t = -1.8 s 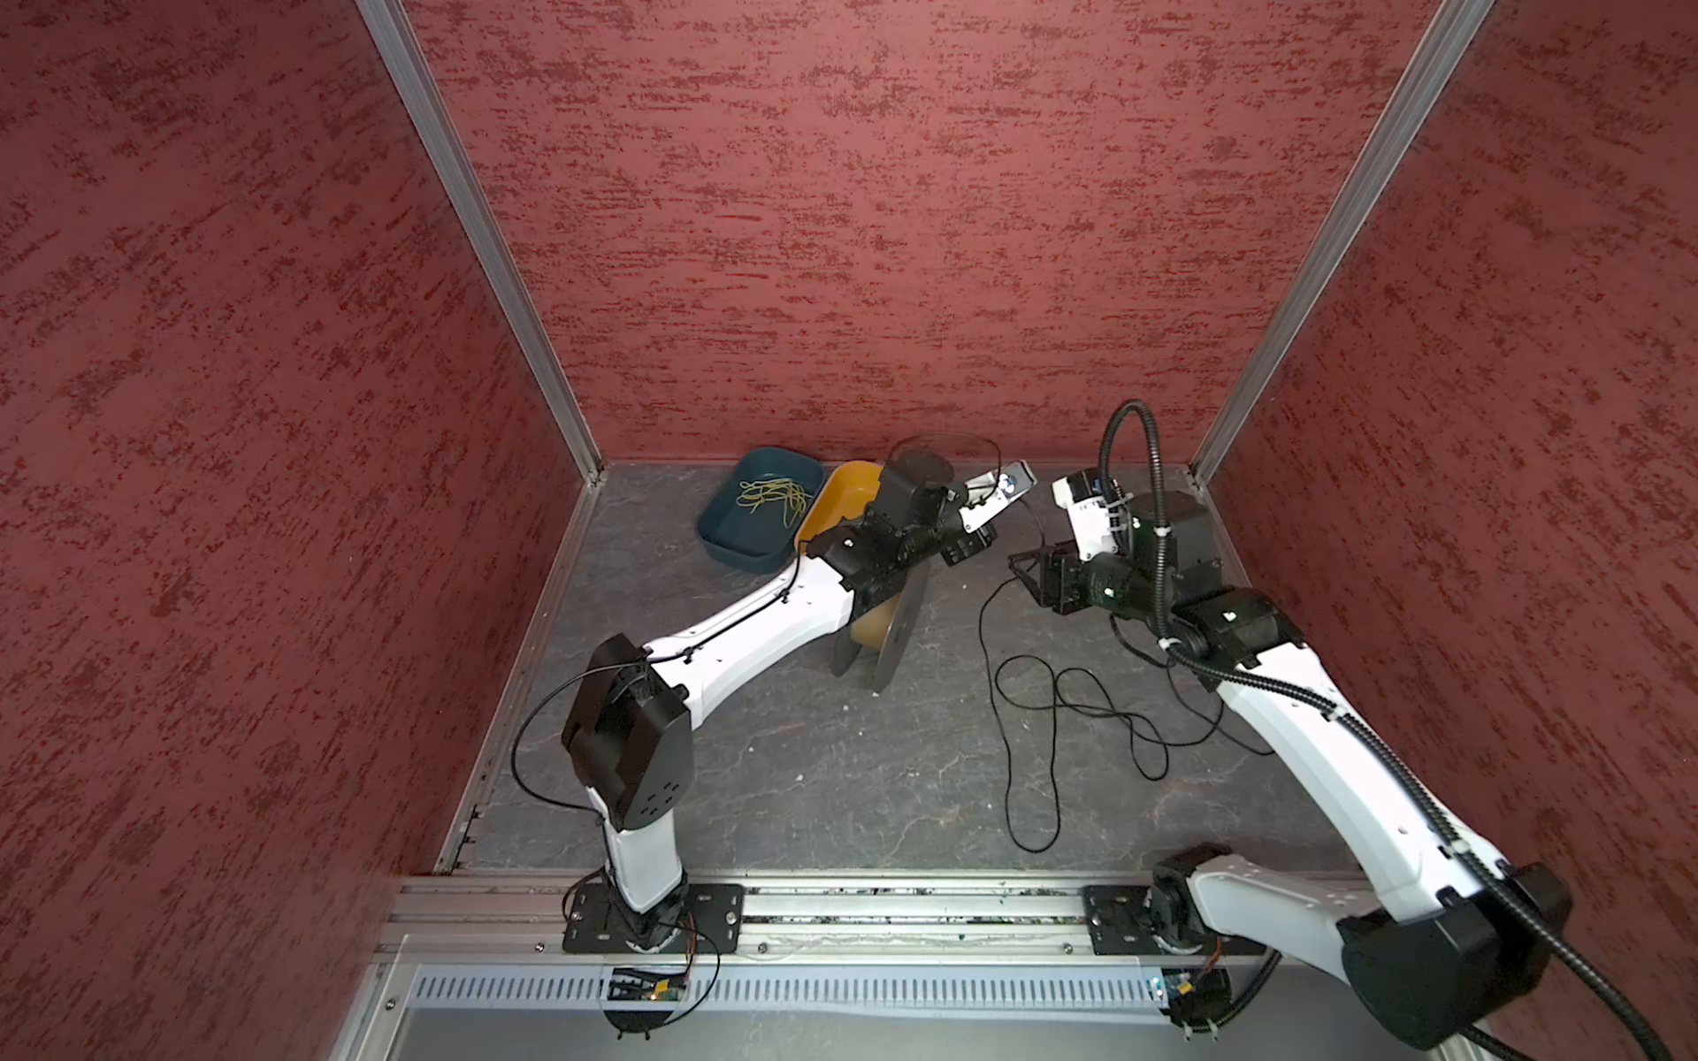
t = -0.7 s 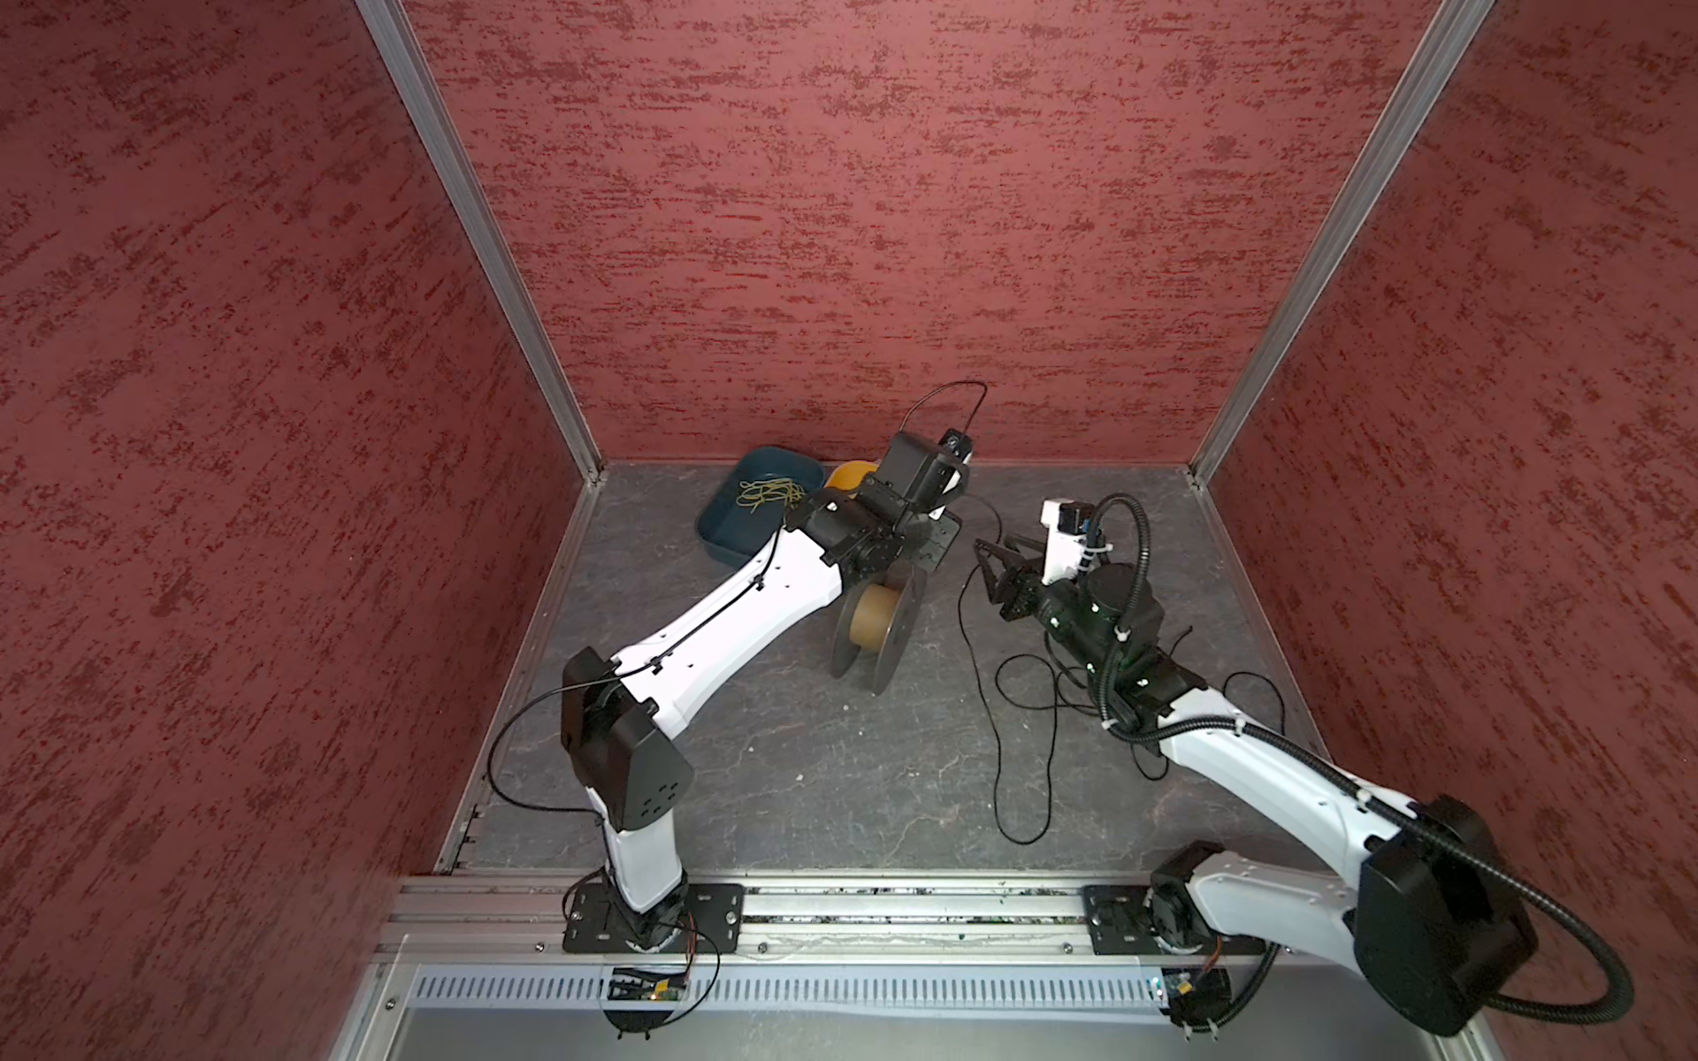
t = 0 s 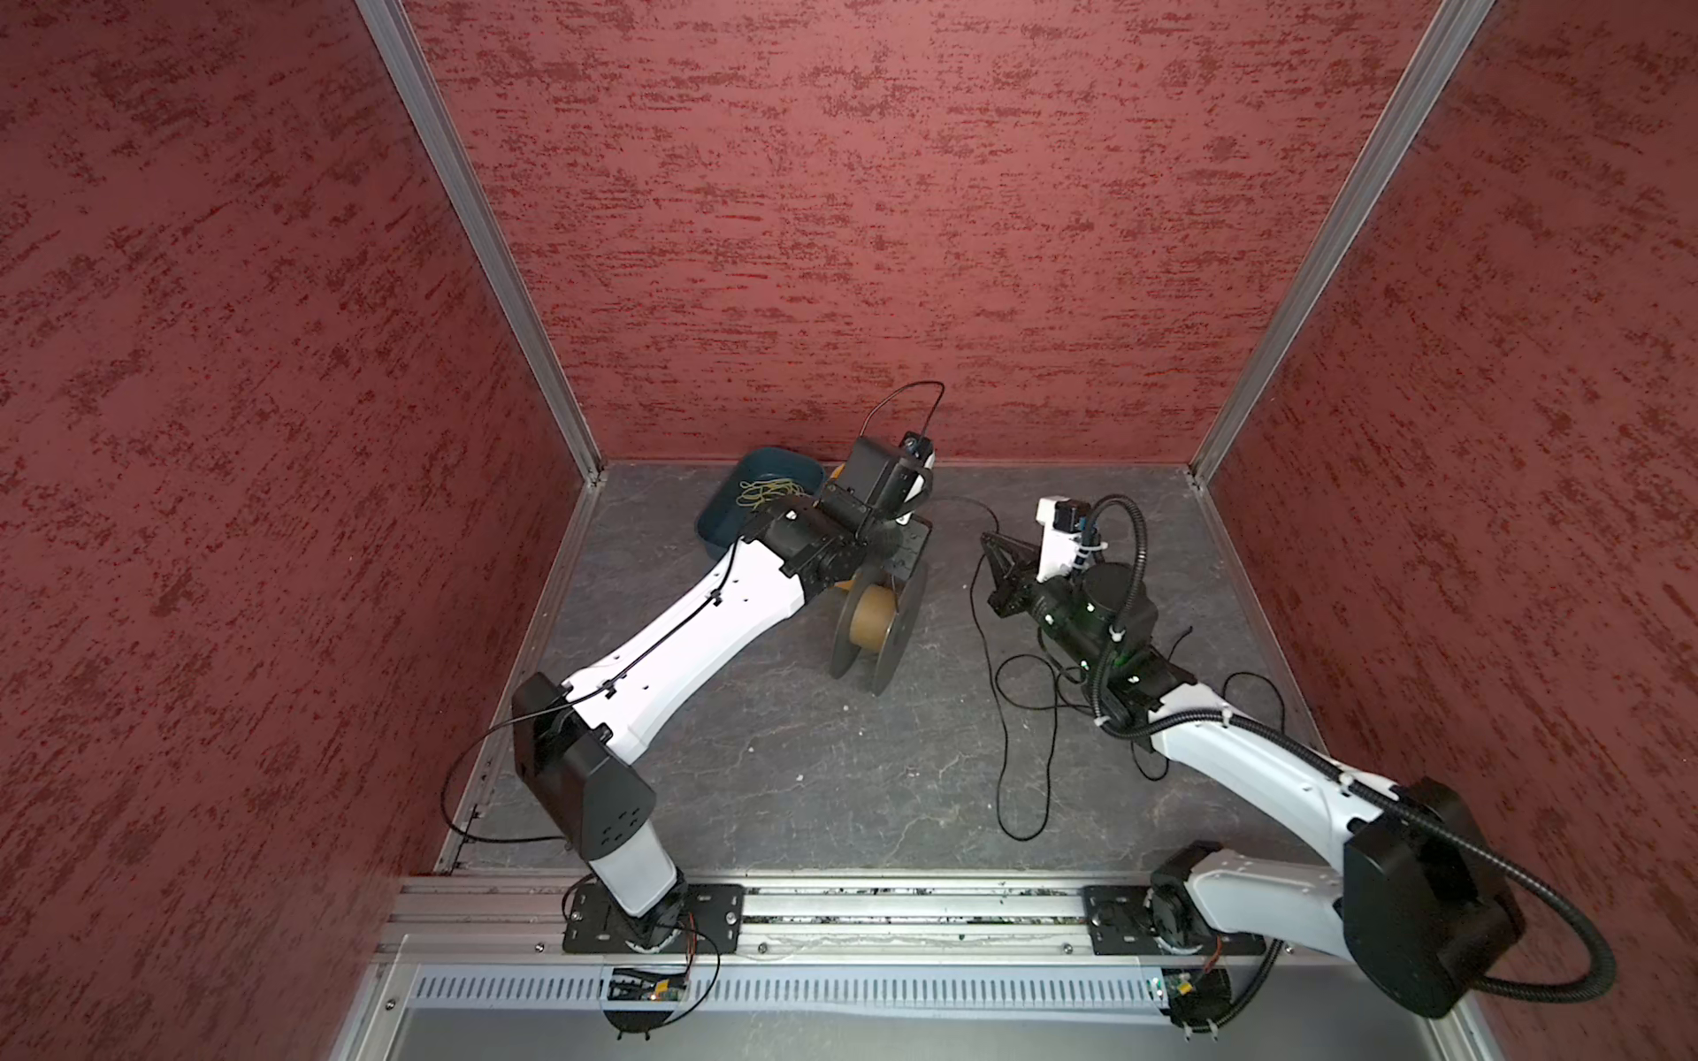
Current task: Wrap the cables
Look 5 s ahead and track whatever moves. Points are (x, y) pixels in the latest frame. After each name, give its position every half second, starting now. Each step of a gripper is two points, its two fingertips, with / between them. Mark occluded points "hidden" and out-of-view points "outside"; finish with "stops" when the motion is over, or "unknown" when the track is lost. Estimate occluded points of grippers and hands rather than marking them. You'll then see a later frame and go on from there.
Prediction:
grey spool with cardboard core: (881, 623) (881, 623) (881, 623) (881, 623) (881, 623) (881, 623) (877, 625) (871, 624) (848, 562) (853, 539) (855, 532)
robot's left gripper: (904, 529)/(904, 529) (854, 566)/(877, 575) (812, 576)/(862, 591) (812, 598)/(855, 611) (832, 601)/(865, 611) (850, 597)/(867, 602) (857, 599)/(862, 601) (852, 599)/(854, 600) (821, 545)/(823, 545) (826, 506)/(828, 506) (822, 513)/(824, 514)
robot's right gripper: (984, 536)/(987, 535) (956, 530)/(958, 529) (922, 574)/(924, 572) (930, 595)/(932, 594) (934, 605)/(936, 604) (926, 604)/(928, 603) (922, 594)/(924, 593) (914, 594)/(929, 586) (934, 597)/(988, 573) (933, 638)/(973, 614) (924, 640)/(934, 634)

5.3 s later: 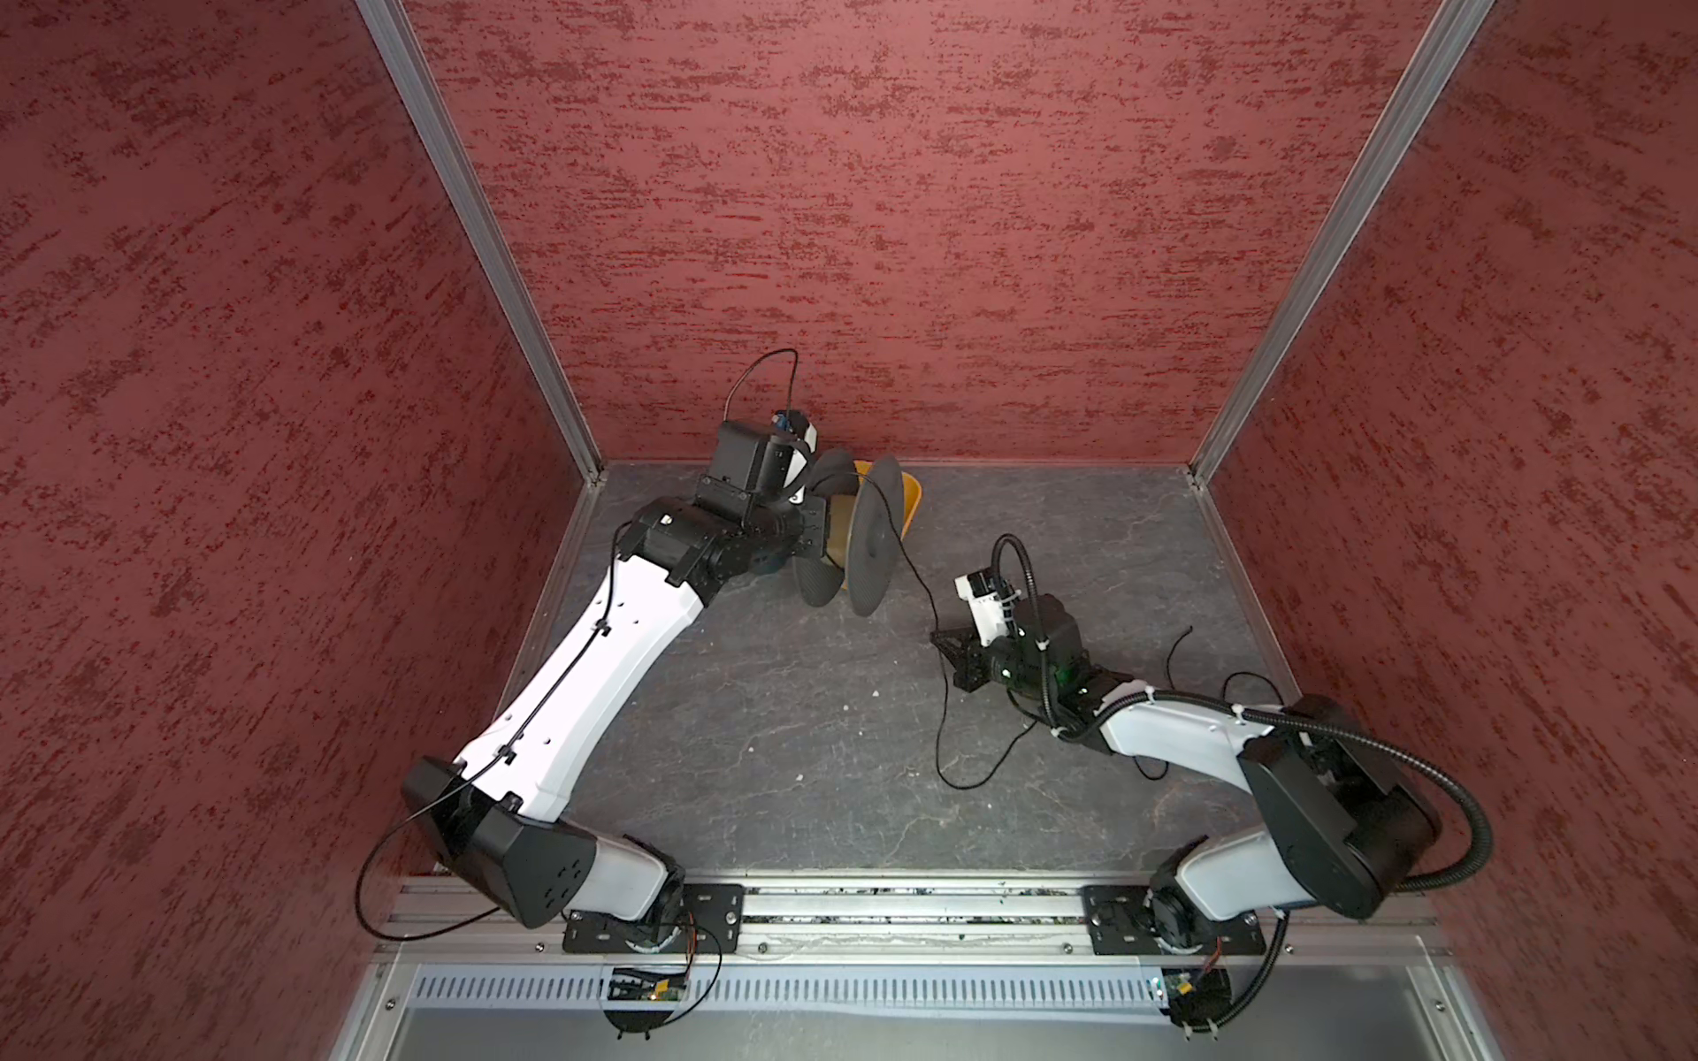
grey spool with cardboard core: (849, 533) (854, 536) (856, 534) (854, 509) (864, 490) (872, 501) (877, 509) (896, 520) (902, 536) (891, 549) (882, 551)
thin black cable: (1051, 679) (1051, 668) (1050, 663) (1047, 673) (1044, 678) (1042, 673) (1049, 668) (1054, 667) (1062, 664) (1071, 655) (1068, 642)
robot's left gripper: (817, 513)/(819, 514) (821, 528)/(823, 528) (814, 517)/(815, 517) (808, 500)/(810, 500) (827, 486)/(828, 485) (841, 487)/(843, 487) (848, 483)/(850, 483) (869, 504)/(872, 504) (878, 517)/(880, 517) (871, 527)/(873, 528) (868, 532)/(869, 532)
robot's right gripper: (934, 634)/(935, 634) (974, 527)/(977, 527) (964, 561)/(966, 561) (948, 613)/(949, 613) (922, 635)/(924, 634) (884, 617)/(886, 617) (934, 584)/(936, 583) (937, 557)/(940, 556) (938, 524)/(947, 521) (962, 502)/(975, 499) (966, 500)/(972, 498)

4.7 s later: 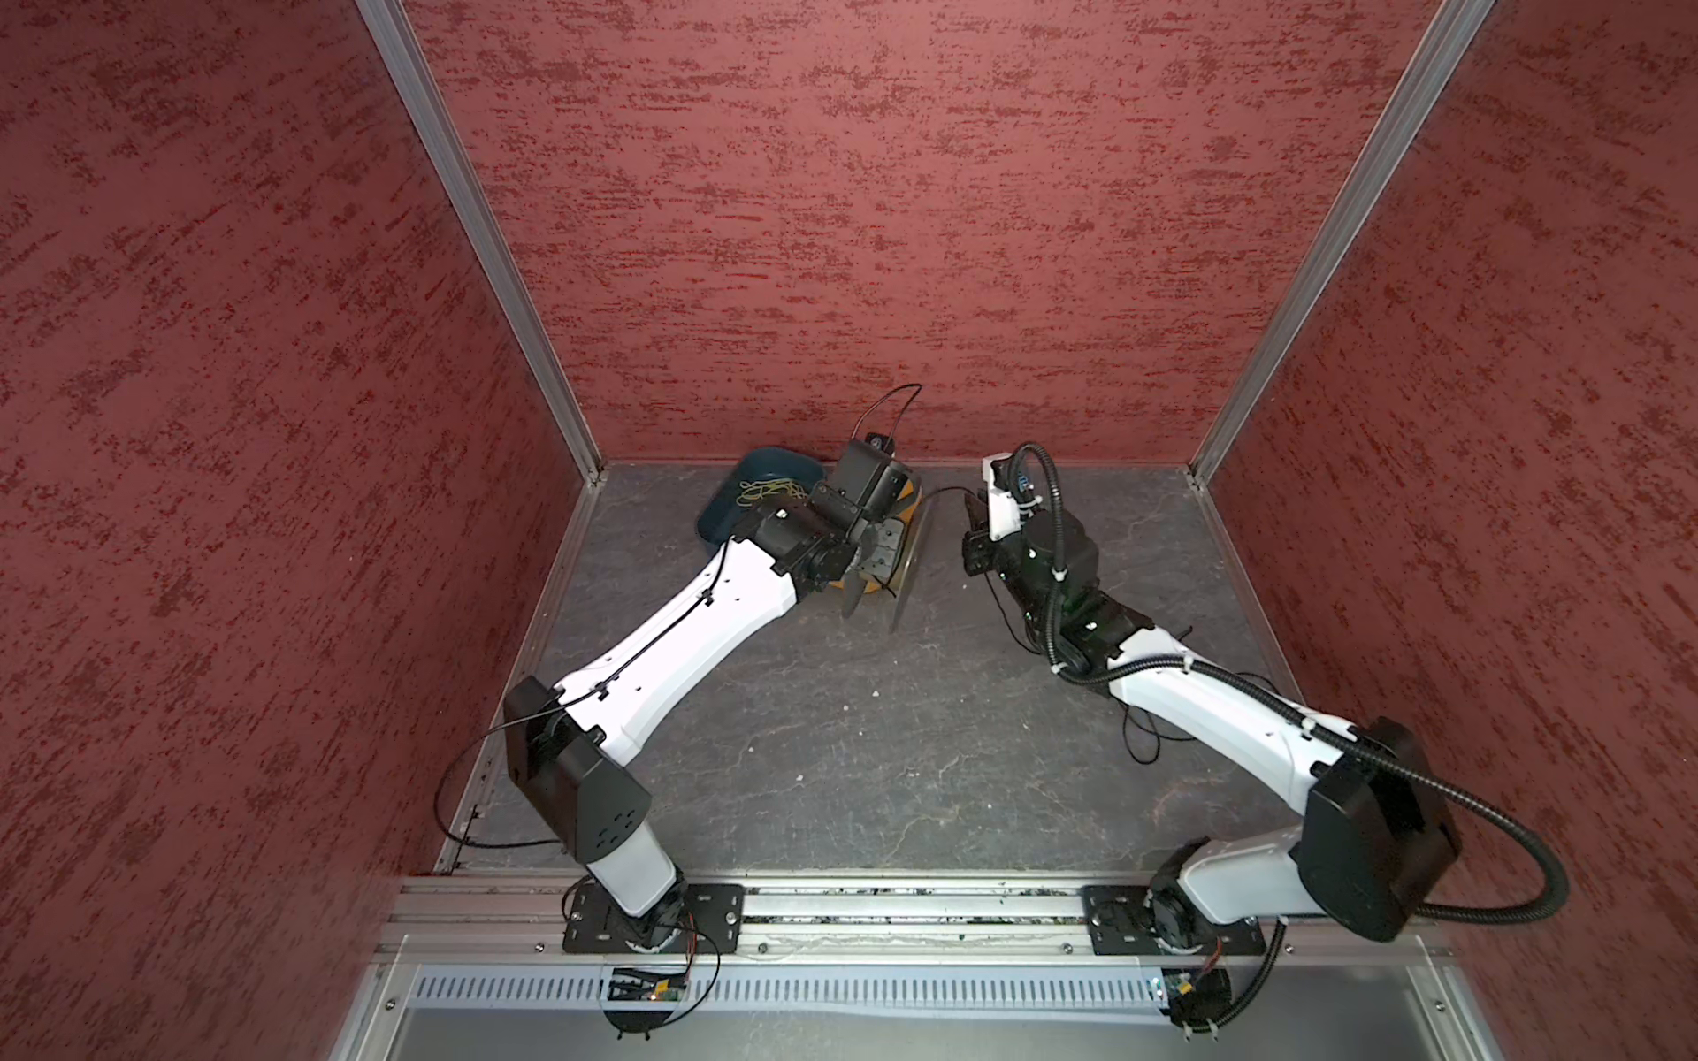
grey spool with cardboard core: (883, 554) (881, 549) (858, 523) (860, 520) (852, 510) (843, 499) (832, 490) (841, 490) (855, 508) (876, 520) (882, 539)
thin black cable: (1074, 650) (1064, 637) (1060, 634) (1064, 637) (1049, 639) (1034, 640) (1017, 643) stops
robot's left gripper: (868, 530)/(870, 531) (849, 523)/(851, 523) (822, 504)/(824, 504) (823, 504)/(824, 503) (818, 502)/(820, 502) (812, 498)/(814, 498) (790, 485)/(792, 484) (805, 478)/(808, 478) (828, 490)/(830, 490) (853, 500)/(855, 500) (858, 518)/(859, 518)
robot's right gripper: (969, 496)/(980, 493) (955, 517)/(965, 514) (948, 581)/(991, 561) (955, 604)/(996, 582) (953, 589)/(974, 578) (962, 585)/(964, 584) (918, 620)/(920, 619) (862, 629)/(864, 627) (904, 578)/(907, 576) (926, 545)/(932, 543) (921, 556)/(931, 551)

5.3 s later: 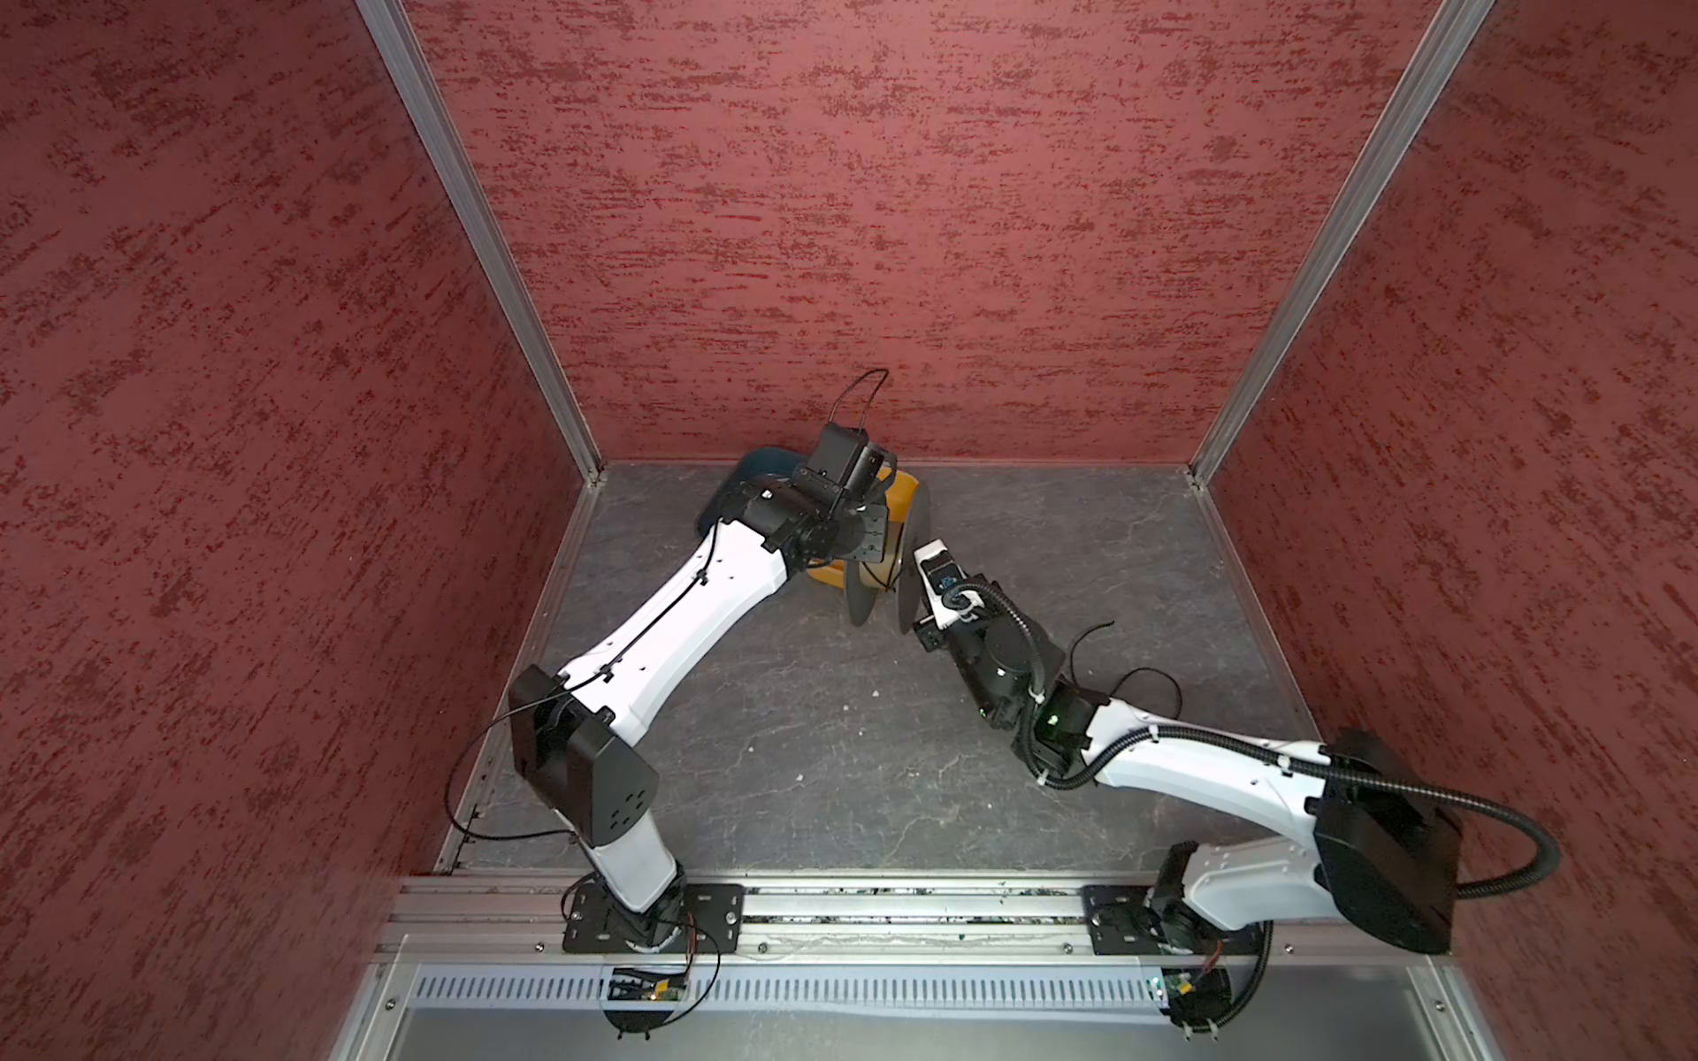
grey spool with cardboard core: (883, 552) (881, 564) (875, 567) (867, 534) (874, 496) (878, 483) (842, 468) (795, 460) (799, 463) (826, 464) (830, 464)
thin black cable: (1006, 650) (1008, 641) (1010, 632) (996, 626) (971, 625) (957, 617) (950, 610) (971, 599) stops
robot's left gripper: (860, 531)/(863, 532) (858, 546)/(860, 546) (851, 547)/(853, 548) (827, 506)/(828, 506) (829, 476)/(831, 476) (831, 468)/(833, 468) (817, 463)/(819, 463) (721, 452)/(724, 452) (768, 464)/(770, 463) (779, 459)/(781, 459) (782, 460)/(784, 459)
robot's right gripper: (922, 555)/(934, 550) (934, 513)/(944, 508) (955, 503)/(964, 500) (946, 576)/(975, 566) (950, 610)/(981, 594) (902, 606)/(924, 589) (899, 574)/(901, 573) (1001, 579)/(1004, 579) (1010, 603)/(1053, 607) (947, 616)/(981, 592) (880, 601)/(910, 571)

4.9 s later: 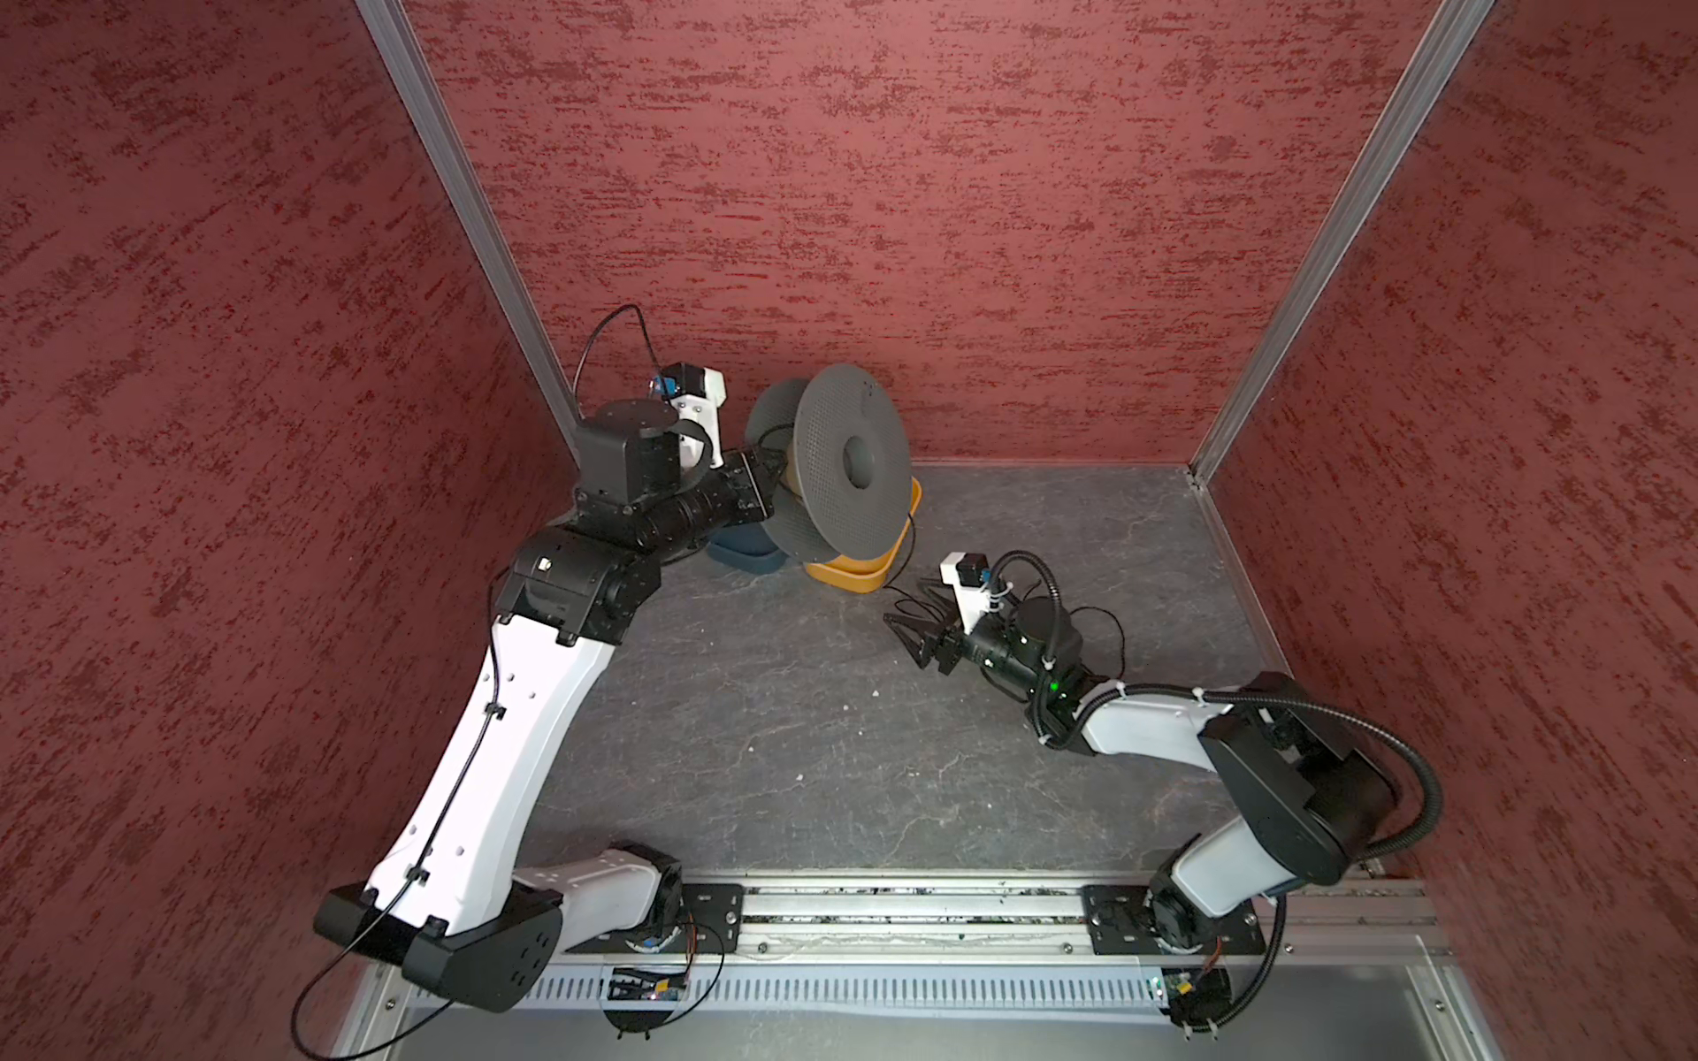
grey spool with cardboard core: (828, 464) (829, 465) (823, 466) (817, 467) (812, 483) (830, 503) (846, 526) (844, 541) (844, 541) (860, 518) (872, 500)
thin black cable: (971, 605) (969, 604) (964, 607) (960, 610) (950, 615) (934, 624) (926, 619) (915, 625) (903, 627) (923, 615) (935, 608)
robot's left gripper: (781, 459)/(783, 459) (782, 460)/(784, 459) (778, 455)/(779, 454) (776, 460)/(778, 460) (781, 473)/(783, 473) (803, 491)/(805, 491) (820, 509)/(822, 509) (827, 523)/(829, 524) (832, 530)/(834, 531) (836, 507)/(839, 507) (835, 465)/(838, 465)
robot's right gripper: (887, 611)/(917, 581) (875, 575)/(894, 560) (885, 580)/(886, 578) (862, 628)/(864, 627) (856, 631)/(858, 629) (890, 587)/(892, 585) (883, 547)/(888, 544) (894, 506)/(906, 502) (900, 515)/(925, 506) (908, 621)/(949, 598) (880, 652)/(915, 619)

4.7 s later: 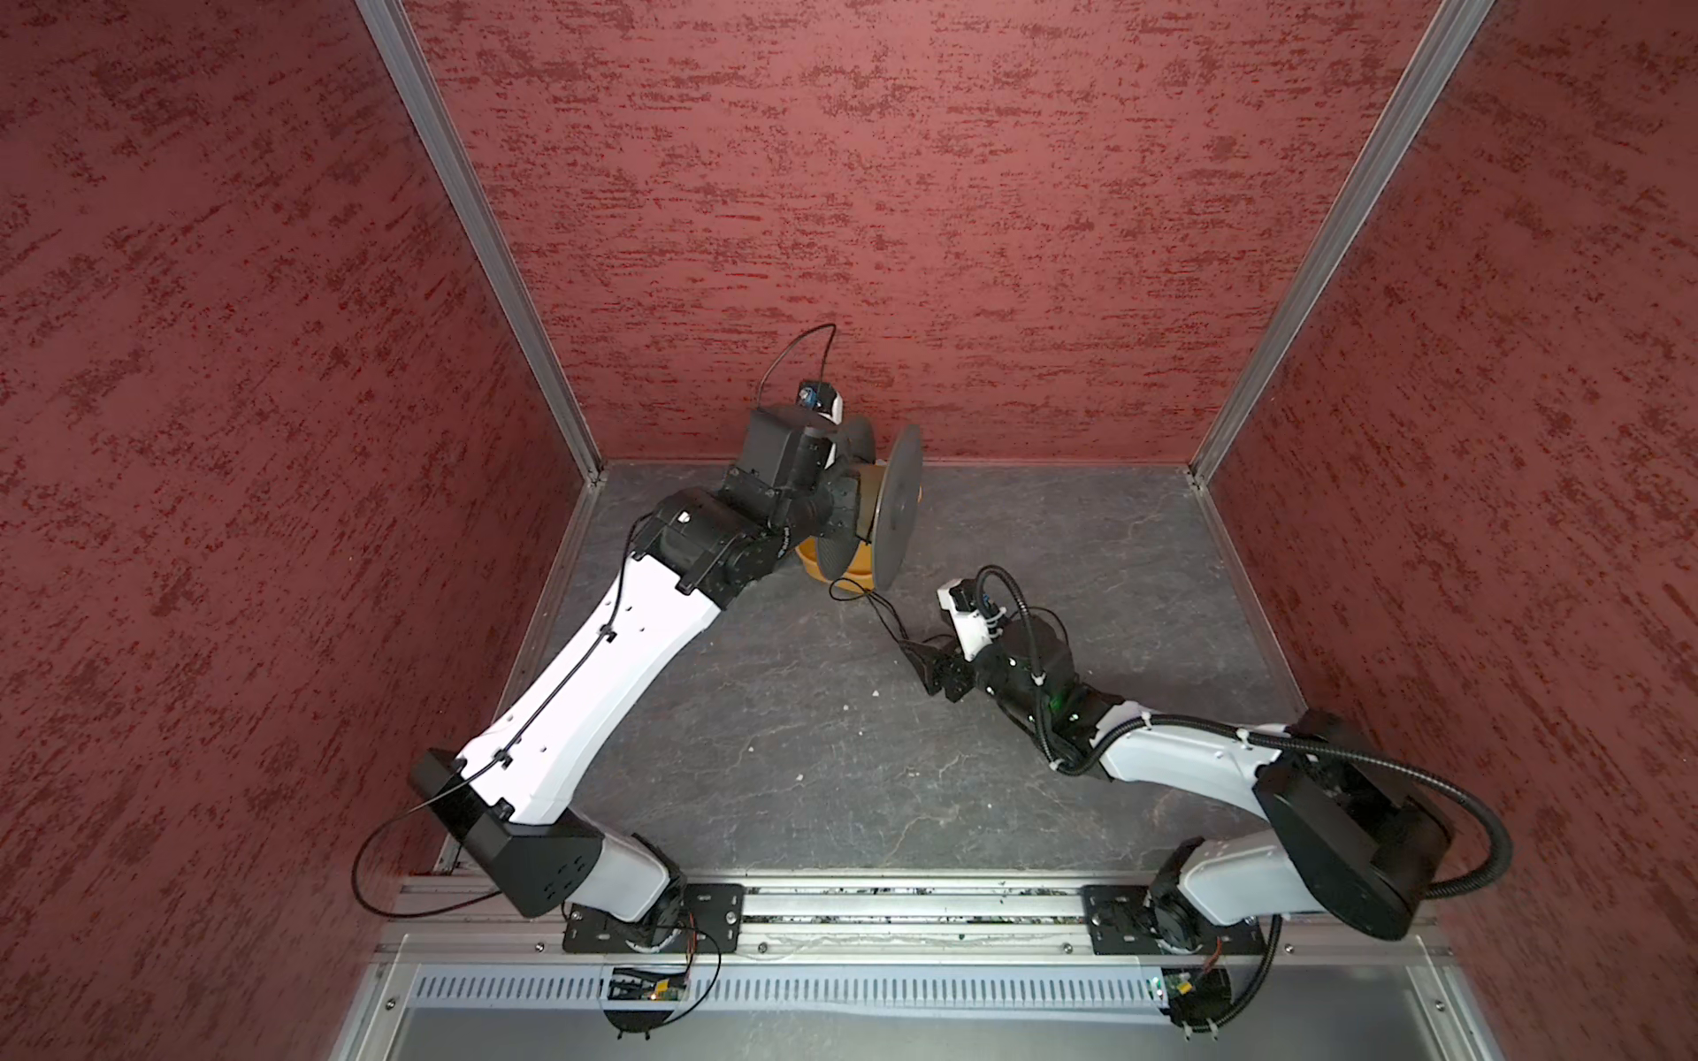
grey spool with cardboard core: (870, 504) (873, 498) (875, 492) (874, 487) (859, 479) (843, 472) (834, 481) (833, 520) (830, 546) (873, 562) (888, 538)
thin black cable: (937, 613) (934, 604) (932, 596) (929, 592) (930, 596) (931, 614) (921, 629) (921, 634) (945, 626) (969, 626) (970, 614)
robot's left gripper: (838, 480)/(840, 481) (836, 467)/(838, 467) (836, 472)/(839, 472) (835, 470)/(838, 470) (824, 466)/(826, 467) (802, 450)/(804, 450) (802, 467)/(804, 467) (807, 501)/(809, 502) (814, 522)/(816, 523) (855, 539)/(857, 540) (862, 526)/(864, 527)
robot's right gripper: (901, 644)/(940, 615) (866, 637)/(899, 603) (856, 601)/(887, 576) (842, 586)/(862, 571) (860, 603)/(861, 602) (859, 635)/(861, 634) (840, 653)/(842, 651) (882, 589)/(885, 588) (935, 523)/(937, 522) (956, 504)/(958, 503) (941, 553)/(949, 550)

